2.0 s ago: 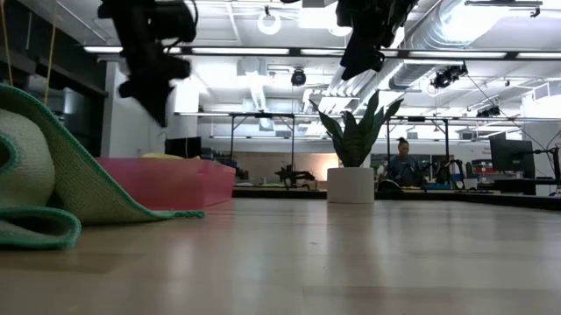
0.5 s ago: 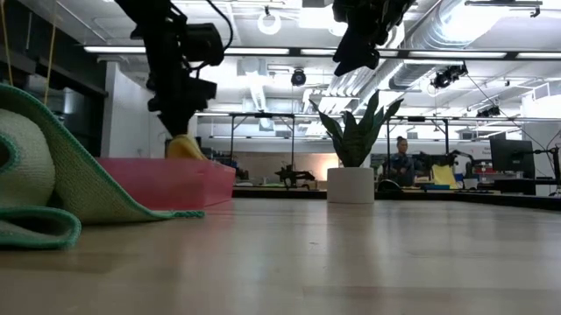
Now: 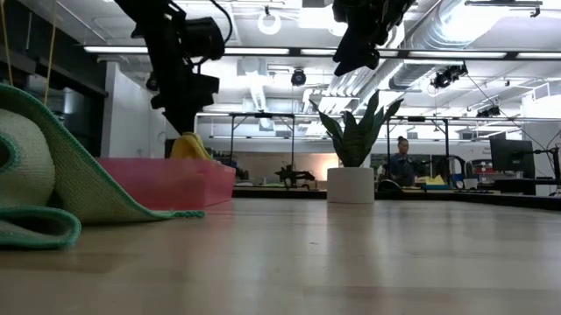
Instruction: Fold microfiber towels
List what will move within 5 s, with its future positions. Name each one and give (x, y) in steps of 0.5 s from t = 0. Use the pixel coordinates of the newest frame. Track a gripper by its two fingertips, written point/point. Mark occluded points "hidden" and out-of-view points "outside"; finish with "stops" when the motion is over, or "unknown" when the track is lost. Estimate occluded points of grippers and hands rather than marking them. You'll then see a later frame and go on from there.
yellow microfiber towel: (188, 164) (173, 169) (174, 170) (184, 168) (197, 170) (208, 169) (206, 169) (206, 169) (204, 169) (200, 167) (197, 164)
robot's left gripper: (190, 144)/(190, 144) (174, 117)/(174, 117) (138, 156)/(138, 156) (172, 162)/(172, 162) (219, 167)/(219, 167) (239, 133)/(239, 133) (193, 136)/(196, 135) (192, 156)/(198, 161) (188, 169)/(191, 174) (180, 168)/(180, 168) (182, 150)/(182, 149)

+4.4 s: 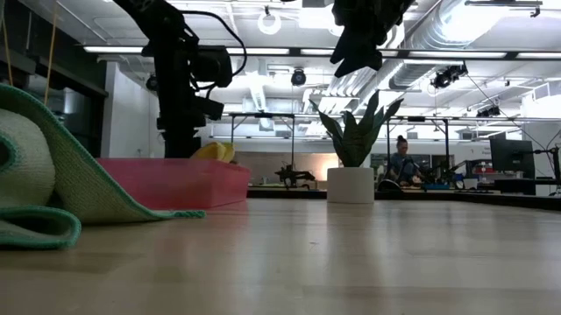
yellow microfiber towel: (201, 168) (197, 164) (194, 161) (174, 173) (170, 176) (163, 177) (161, 179) stops
robot's left gripper: (182, 168)/(183, 168) (181, 156)/(181, 156) (183, 138)/(184, 137) (185, 123)/(193, 118) (198, 93)/(202, 91) (178, 159)/(178, 159) (152, 156)/(152, 156) (194, 130)/(196, 130) (195, 160)/(199, 158) (169, 169)/(169, 169) (178, 179)/(178, 179)

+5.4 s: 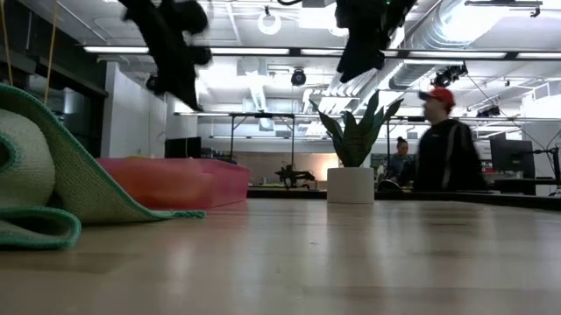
green microfiber towel: (42, 179) (42, 179) (42, 179) (42, 179) (42, 179) (42, 179) (50, 172) (91, 133) (165, 130) (261, 151) (328, 173)
robot's left gripper: (196, 115)/(196, 115) (178, 39)/(178, 39) outside (207, 29)/(202, 8) (187, 148)/(175, 142) (185, 217)/(177, 222) (180, 224)/(179, 225) (219, 43)/(219, 43) outside outside (310, 37)/(310, 37)
robot's right gripper: (338, 72)/(341, 82) (357, 79)/(355, 91) (338, 5)/(332, 29) outside/(332, 25) (340, 21)/(336, 45) (347, 40)/(343, 61) (349, 45)/(346, 66) (361, 51)/(356, 75) (376, 31)/(364, 58) (401, 54)/(388, 81) (516, 130)/(492, 145)

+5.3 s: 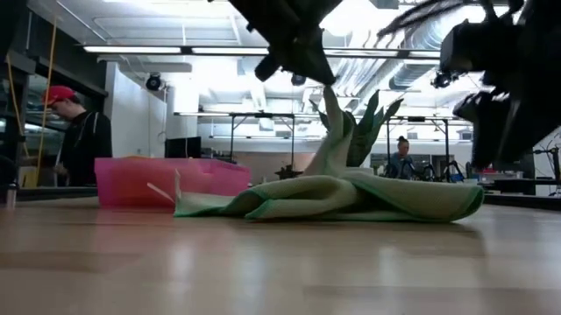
green microfiber towel: (342, 189) (342, 189) (337, 186) (341, 182) (346, 182) (344, 185) (337, 187) (336, 184) (337, 179) (371, 190) (373, 193)
robot's right gripper: (503, 165)/(479, 170) (551, 225)/(508, 227) (424, 178)/(414, 178) (407, 166)/(409, 159) (431, 133)/(431, 135) (536, 163)/(504, 169) (492, 233)/(470, 228) (408, 185)/(404, 183) (371, 137)/(375, 132) (428, 144)/(440, 140) (466, 174)/(474, 167)

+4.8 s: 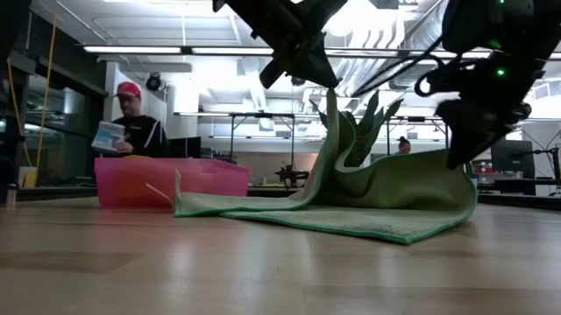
green microfiber towel: (373, 192) (374, 193) (375, 193) (378, 179) (381, 161) (376, 135) (366, 103) (361, 86) (368, 128) (351, 161) (354, 187)
robot's left gripper: (335, 85)/(335, 85) (335, 85)/(335, 85) (335, 85)/(335, 85) (335, 85)/(335, 85) (322, 67)/(322, 67) outside outside outside (217, 10)/(217, 10) (117, 79)/(117, 79) (45, 45)/(45, 45)
robot's right gripper: (449, 166)/(461, 161) (458, 175)/(463, 168) (450, 177)/(444, 168) (455, 170)/(453, 168) (444, 108)/(444, 108) outside outside outside (554, 45)/(554, 45) outside outside

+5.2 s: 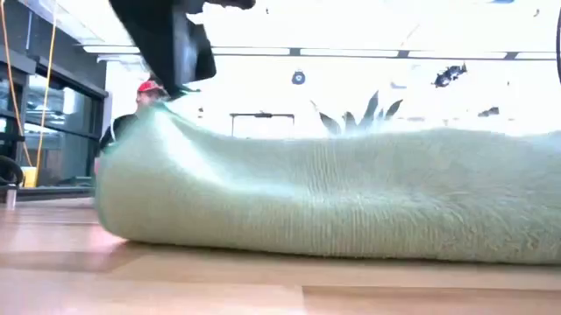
green microfiber towel: (355, 197) (373, 207) (404, 195) (409, 188) (395, 174) (375, 157) (355, 140) (385, 174) (404, 194) stops
robot's left gripper: (169, 95)/(169, 95) (237, 132)/(237, 132) (247, 142)/(247, 142) (238, 158)/(238, 158) (215, 158)/(215, 158) (165, 117)/(165, 117) (73, 19)/(73, 19) (187, 124)/(187, 124) (229, 146)/(229, 145) (220, 150)/(220, 150) (231, 148)/(231, 148)

